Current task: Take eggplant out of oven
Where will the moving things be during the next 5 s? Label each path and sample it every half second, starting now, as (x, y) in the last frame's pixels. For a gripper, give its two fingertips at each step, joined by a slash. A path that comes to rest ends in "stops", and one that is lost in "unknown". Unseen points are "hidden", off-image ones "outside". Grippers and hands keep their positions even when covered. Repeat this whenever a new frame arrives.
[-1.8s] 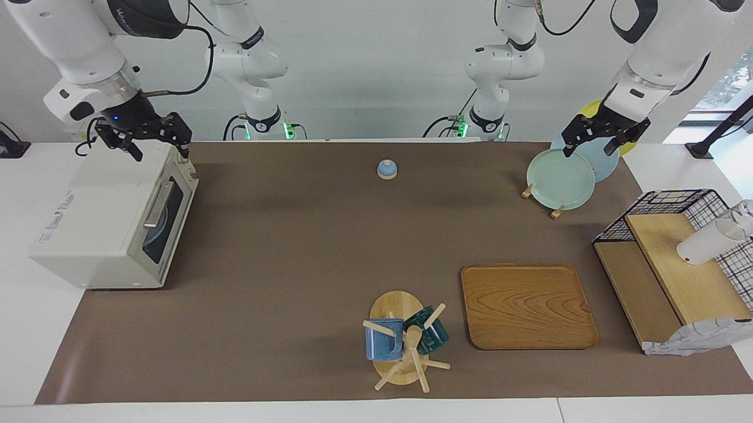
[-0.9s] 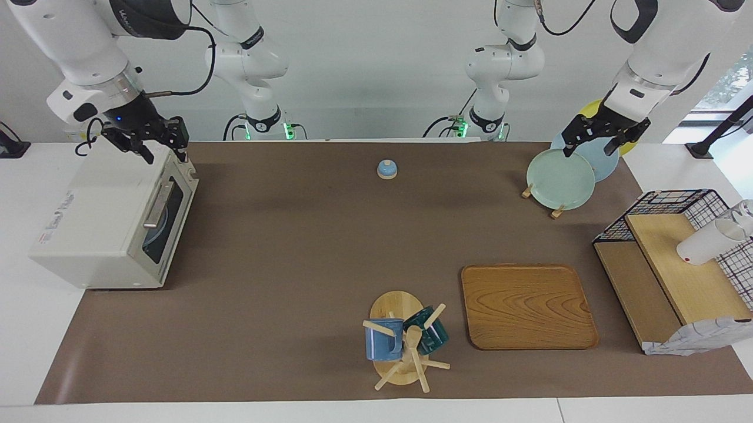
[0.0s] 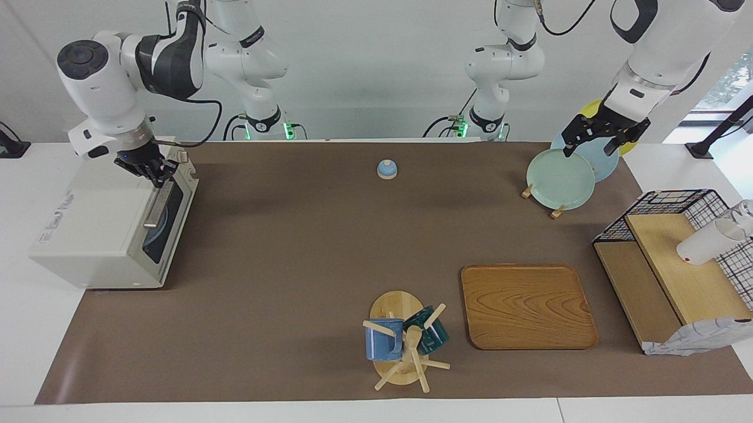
oven door with glass window: (167, 219) (167, 219) (167, 219) (173, 222) (185, 228) (196, 233) (203, 237) stops
robot's right gripper: (158, 185)/(159, 185) (158, 194)/(158, 194) (161, 197)/(162, 197) (183, 202)/(184, 202) (218, 222)/(218, 222) (230, 237)/(230, 237) (238, 254)/(239, 254) (245, 241)/(258, 243) (203, 225)/(221, 231) (194, 223)/(212, 227) (197, 226)/(203, 227)

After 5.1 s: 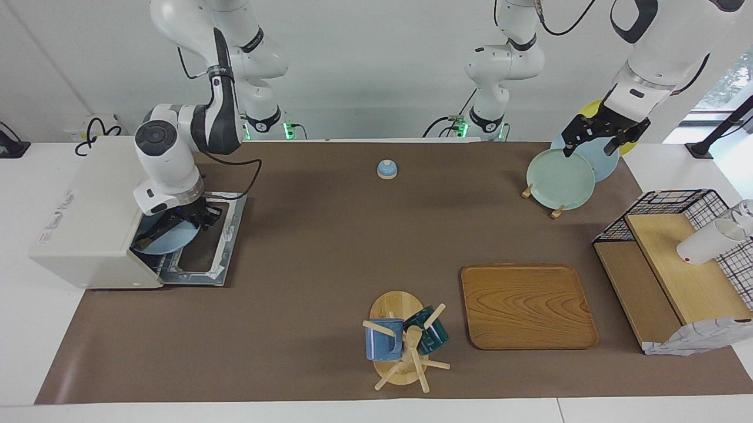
oven door with glass window: (205, 237) (205, 237) (205, 237) (205, 237) (205, 237) (205, 237) (205, 237) (205, 237) (202, 236) (185, 229) (169, 220)
light blue plate: (165, 224) (187, 230) (308, 230) (373, 238) (381, 240) (387, 242) stops
dark purple eggplant: (166, 222) (186, 228) (307, 228) (375, 234) (381, 236) (387, 239) stops
robot's left gripper: (569, 152)/(608, 150) (569, 152)/(608, 150) (569, 152)/(608, 150) (569, 152)/(608, 150) (570, 152)/(609, 150) (570, 152)/(608, 150) (537, 156)/(577, 158) (457, 194)/(494, 204) (403, 211)/(434, 226) (384, 215)/(411, 231) (382, 219)/(408, 234)
robot's right gripper: (199, 226)/(201, 227) (236, 221)/(237, 221) (342, 230)/(344, 230) (415, 238)/(416, 239) (414, 245)/(421, 246) (350, 240)/(350, 240) (262, 251)/(262, 251) (243, 247)/(243, 247) (235, 245)/(235, 245) (207, 221)/(208, 222) (165, 207)/(165, 207)

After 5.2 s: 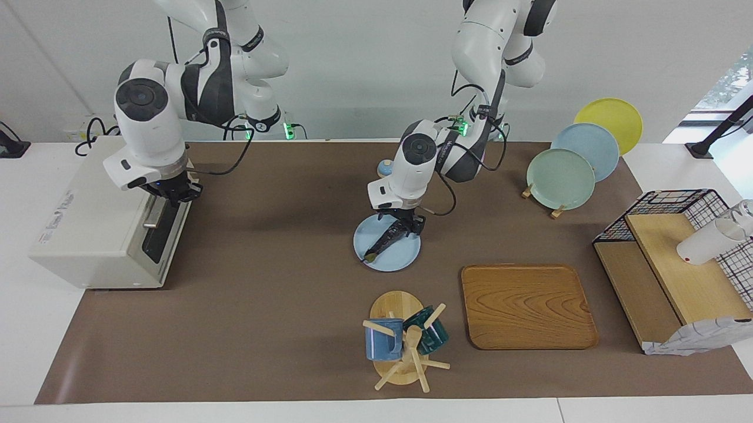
dark purple eggplant: (387, 239) (387, 242) (388, 244) (480, 262) (514, 273) (546, 302) (545, 305) stops
robot's left gripper: (382, 219)/(408, 234) (389, 226)/(400, 232) (391, 228)/(404, 234) (468, 238)/(482, 241) (525, 260)/(539, 260) (530, 282)/(542, 281) (533, 287)/(554, 285) (552, 264)/(586, 261) (575, 185)/(614, 182) (565, 157)/(603, 156) (565, 158)/(603, 156)
robot's right gripper: (174, 204)/(175, 204) (161, 188)/(187, 192) (153, 169)/(192, 174) (149, 160)/(190, 163) (137, 153)/(179, 155) stops

